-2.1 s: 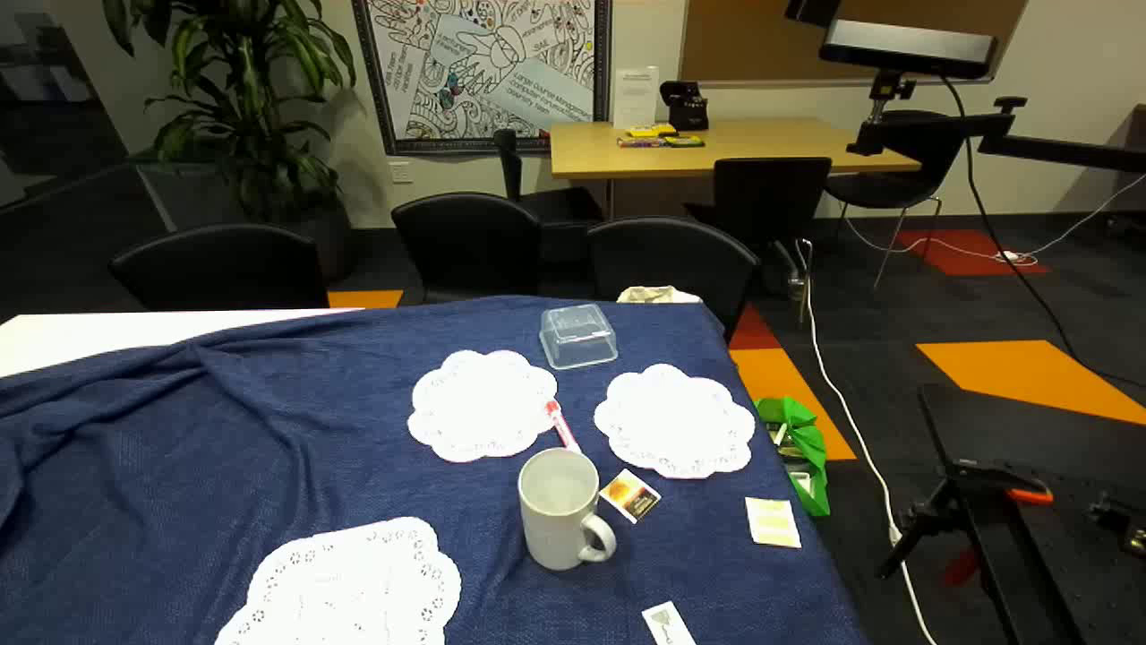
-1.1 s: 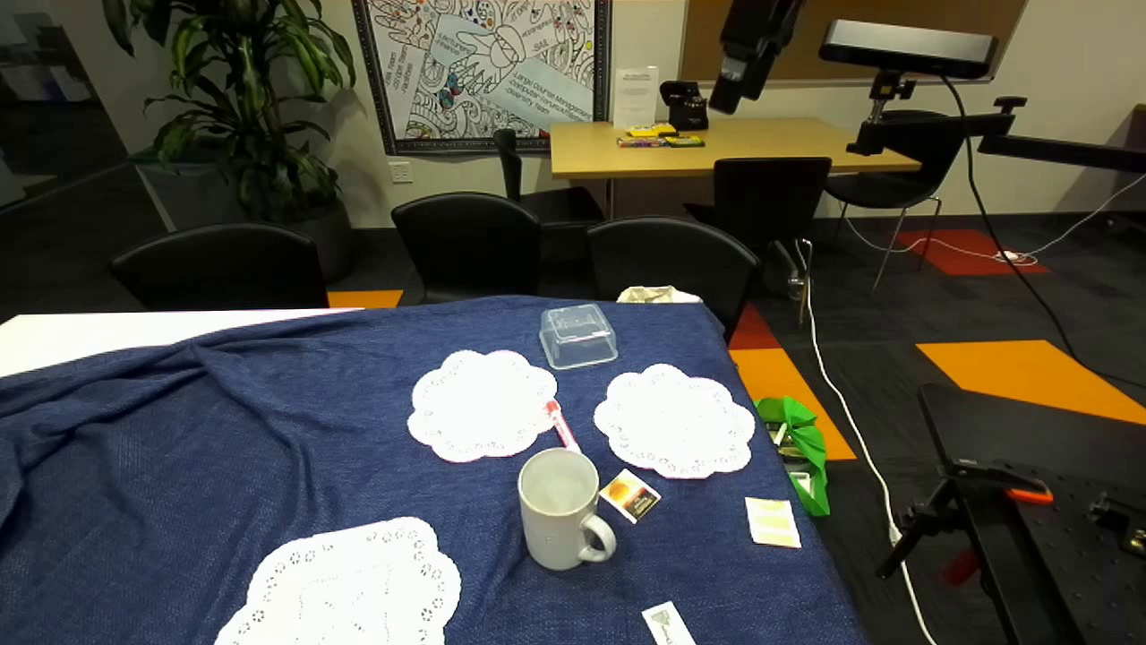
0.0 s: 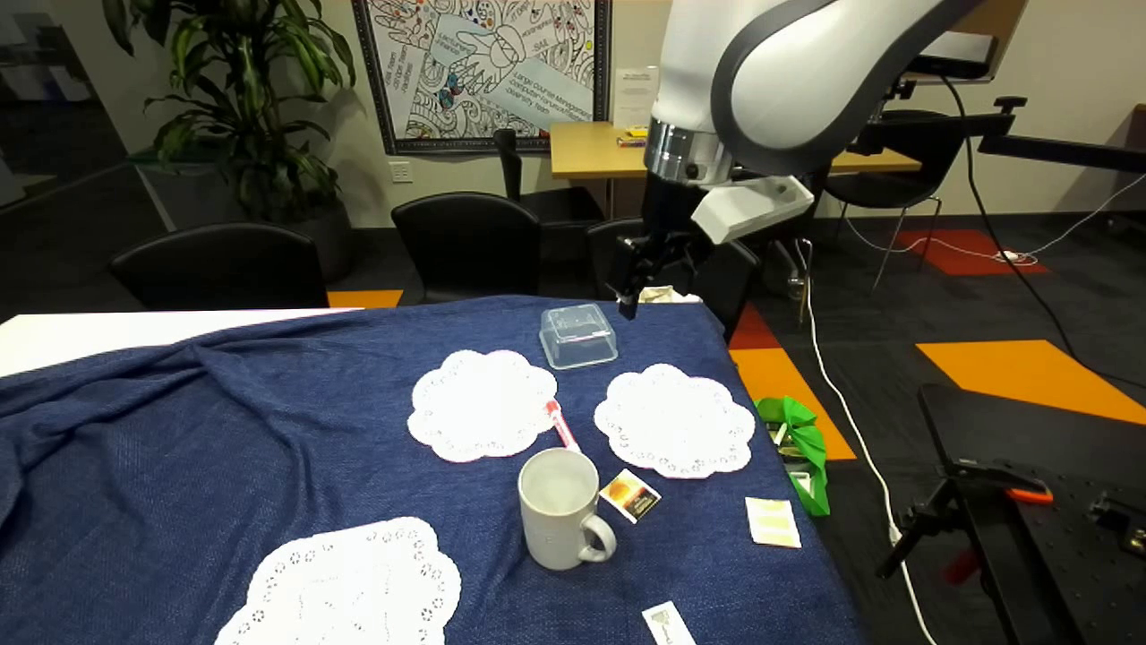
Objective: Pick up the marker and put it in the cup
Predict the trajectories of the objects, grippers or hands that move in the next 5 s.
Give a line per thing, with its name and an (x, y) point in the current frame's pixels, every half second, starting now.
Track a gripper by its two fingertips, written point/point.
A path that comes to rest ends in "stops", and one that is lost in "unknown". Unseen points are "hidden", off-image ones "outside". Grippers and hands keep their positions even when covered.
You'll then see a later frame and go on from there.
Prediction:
red and white marker: (566, 430) (566, 430) (566, 430) (566, 430) (566, 430) (566, 430) (567, 430) (566, 426) (568, 402) (580, 373) (589, 364)
gripper: (676, 291)/(628, 313) (666, 303)/(618, 326) (645, 333)/(596, 355) (622, 371)/(573, 394) (605, 398)/(555, 417) (596, 409)/(549, 424) (577, 422)/(556, 428) (567, 420)/(556, 424) (563, 396)/(553, 400) (578, 360)/(568, 366) (594, 343)/(585, 351)

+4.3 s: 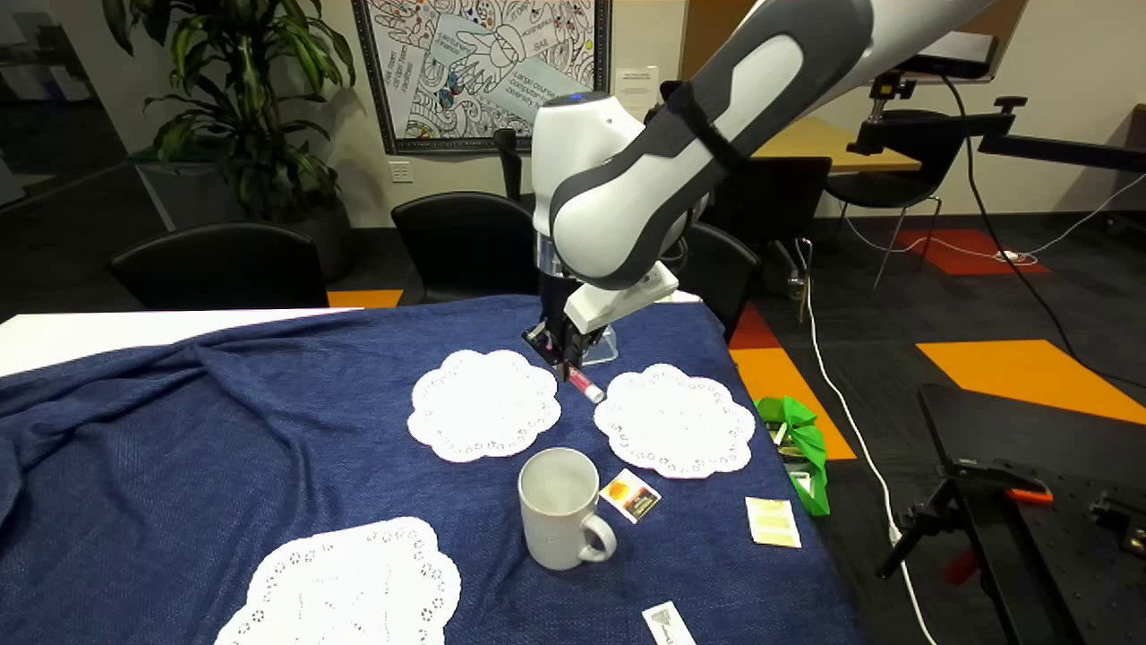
red and white marker: (577, 376) (586, 367) (594, 358) (598, 352) (582, 355) (574, 359) (581, 367) (589, 374) (569, 383) (543, 394) (518, 405)
gripper: (573, 371)/(562, 376) (587, 347)/(578, 354) (602, 343)/(594, 352) (595, 351)/(587, 359) (578, 358)/(575, 364) (562, 362)/(562, 367) (574, 377)/(581, 379) (581, 381)/(589, 383) (577, 388)/(584, 390) (531, 422)/(541, 425) (508, 408)/(518, 414)

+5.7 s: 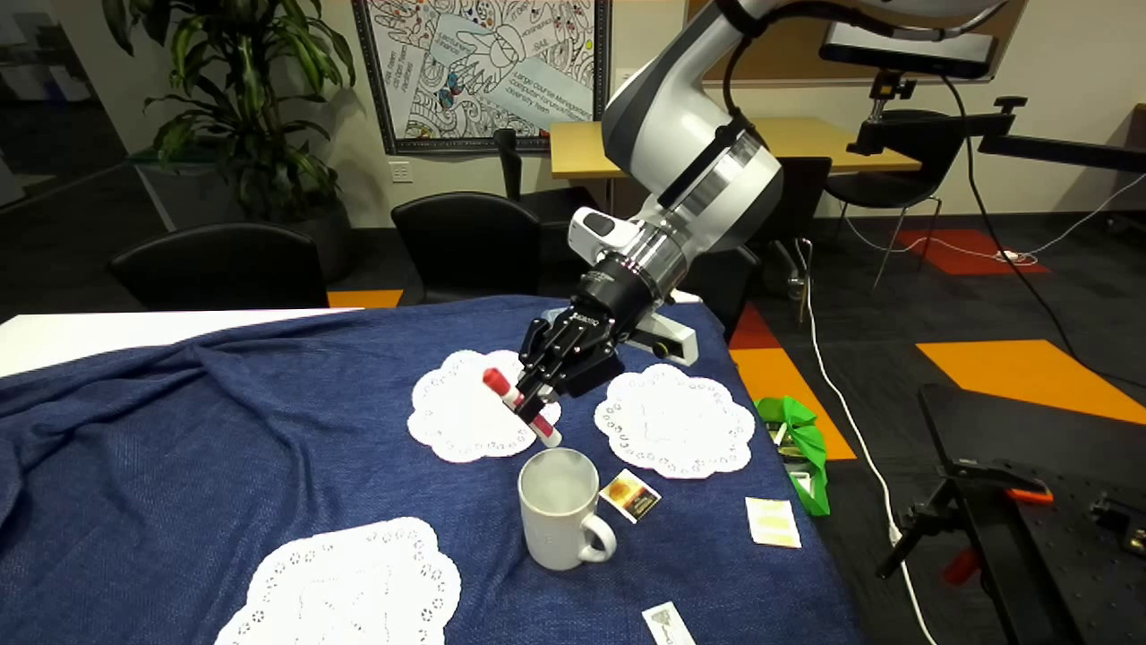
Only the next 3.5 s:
red and white marker: (521, 407) (523, 412) (532, 426) (541, 449) (547, 476) (553, 502) (562, 504) (572, 505)
gripper: (512, 410)/(522, 417) (515, 413)/(525, 421) (518, 427)/(529, 435) (532, 440)/(543, 448) (533, 455)/(544, 463) (524, 448)/(563, 476) (519, 431)/(571, 469) (513, 392)/(570, 432)

